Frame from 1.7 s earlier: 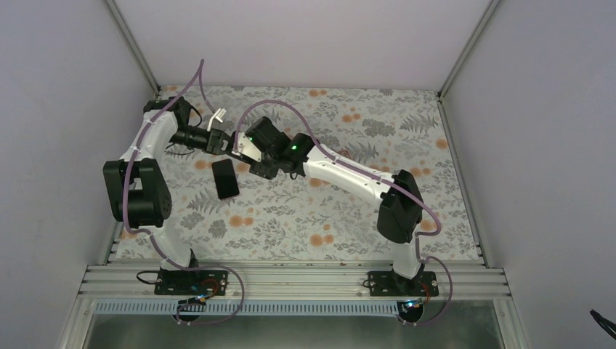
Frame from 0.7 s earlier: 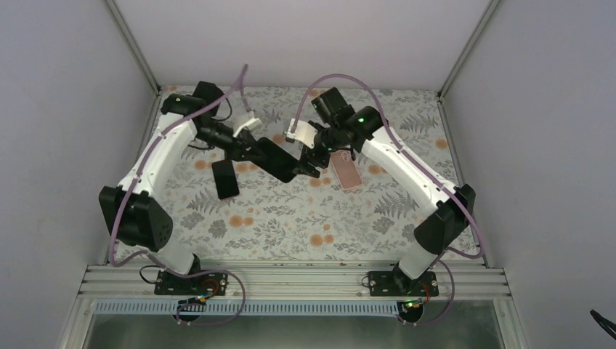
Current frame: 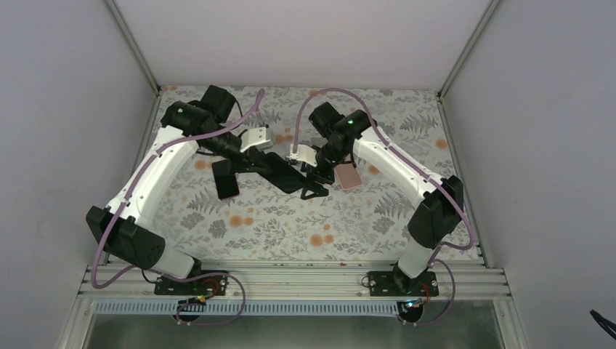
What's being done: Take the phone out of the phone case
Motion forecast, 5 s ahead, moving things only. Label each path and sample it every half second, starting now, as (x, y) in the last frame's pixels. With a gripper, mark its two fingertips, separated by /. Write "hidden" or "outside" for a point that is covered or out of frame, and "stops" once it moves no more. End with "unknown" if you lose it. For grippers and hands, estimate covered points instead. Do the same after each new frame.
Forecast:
black phone: (282, 173) (279, 173) (277, 174) (276, 173) (276, 173) (280, 179) (285, 188) (284, 188) (283, 184) stops
black phone case: (282, 173) (279, 173) (277, 174) (276, 173) (276, 173) (280, 179) (285, 188) (284, 188) (283, 184) stops
robot's left gripper: (271, 167)/(271, 170) (266, 170)/(266, 173) (267, 170)/(267, 173) (268, 169)/(268, 172) (268, 169)/(268, 172) (269, 169)/(269, 172) (273, 183)/(273, 186) (274, 181)/(274, 184) stops
robot's right gripper: (303, 198)/(304, 171) (307, 197)/(307, 173) (303, 195)/(303, 172) (303, 192)/(304, 170) (303, 184)/(305, 163) (303, 175)/(307, 153) (311, 150)/(321, 129) (311, 190)/(313, 165) (314, 199)/(315, 175) (311, 202)/(310, 178) (309, 196)/(310, 172)

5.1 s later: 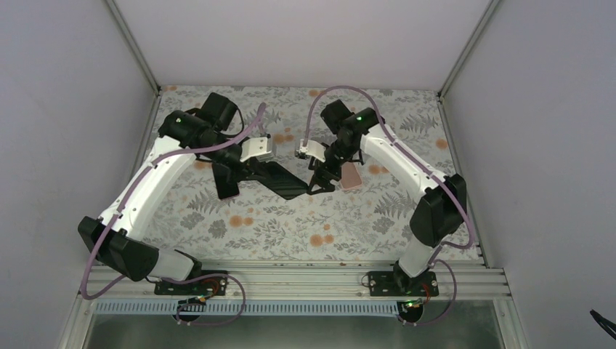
black phone: (281, 180) (280, 161) (278, 151) (283, 150) (288, 142) (286, 133) (286, 127) (296, 119) (306, 112) (313, 105) (316, 102)
black phone case: (281, 180) (280, 161) (278, 151) (283, 150) (288, 142) (286, 133) (286, 127) (296, 119) (306, 112) (313, 105) (316, 102)
robot's left gripper: (272, 176)/(272, 179) (272, 158)/(272, 161) (268, 143)/(269, 146) (273, 144)/(274, 147) (279, 135)/(279, 137) (279, 123)/(279, 126) (278, 115)/(279, 121) (278, 100)/(283, 124) (250, 76)/(265, 110) (282, 98)/(295, 132) (320, 96)/(330, 127)
robot's right gripper: (308, 193)/(310, 169) (298, 169)/(305, 146) (290, 156)/(290, 132) (286, 154)/(282, 130) (284, 150)/(276, 130) (278, 144)/(274, 136) (278, 141)/(277, 139) (282, 145)/(281, 144) (301, 133)/(301, 133) (314, 112)/(314, 113) (318, 110)/(318, 111)

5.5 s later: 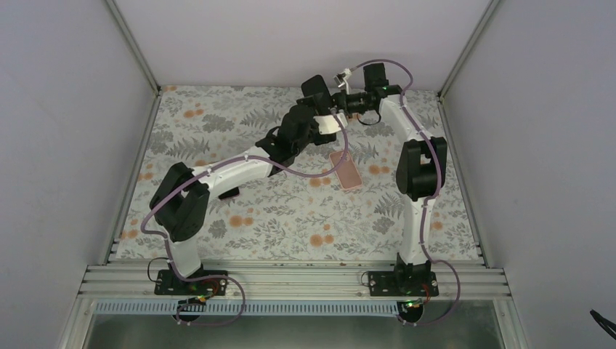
black phone: (319, 99) (319, 98) (319, 96) (319, 92) (317, 94) (316, 95) (310, 91) (304, 101) (287, 131) (292, 149) (296, 167)
black phone case: (319, 99) (319, 98) (319, 96) (319, 92) (317, 94) (316, 95) (330, 93) (339, 95) (349, 107) (350, 140) (351, 147)
robot's left gripper: (322, 94)/(335, 123) (317, 91)/(332, 117) (321, 99)/(331, 111) (330, 106)/(332, 109) (331, 107)/(332, 108) (329, 109)/(329, 110) (325, 106)/(326, 107) (317, 109)/(318, 110) (298, 143)/(299, 144) (302, 160)/(302, 161) (306, 173)/(306, 175)
robot's right gripper: (318, 109)/(318, 109) (318, 108)/(318, 108) (318, 105)/(318, 106) (318, 104)/(319, 104) (318, 103)/(318, 104) (317, 106)/(317, 106) (322, 103)/(322, 104) (336, 101)/(337, 102) (347, 117)/(348, 117) (351, 149)/(351, 149) (352, 155)/(353, 155)

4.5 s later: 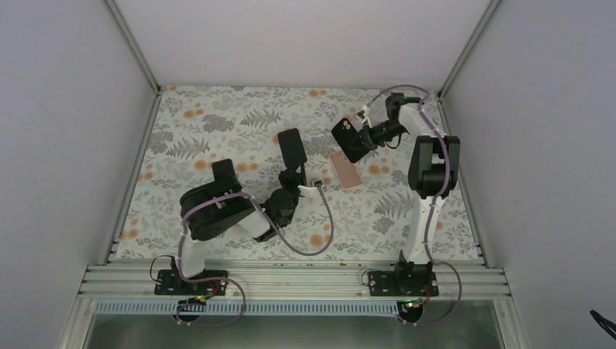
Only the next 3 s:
black phone: (292, 148) (296, 167) (299, 170) stops
black phone case: (350, 140) (351, 146) (351, 155) (355, 161) stops
robot's left gripper: (302, 160)/(302, 161) (306, 173)/(306, 175) (315, 181)/(314, 193) (328, 198)/(321, 223) (322, 141)/(322, 175) (259, 138)/(265, 172) (248, 139)/(258, 170)
robot's right gripper: (351, 148)/(351, 149) (352, 155)/(353, 155) (355, 157)/(358, 157) (359, 161)/(374, 157) (378, 140)/(405, 125) (394, 148)/(427, 141) (401, 149)/(434, 146)

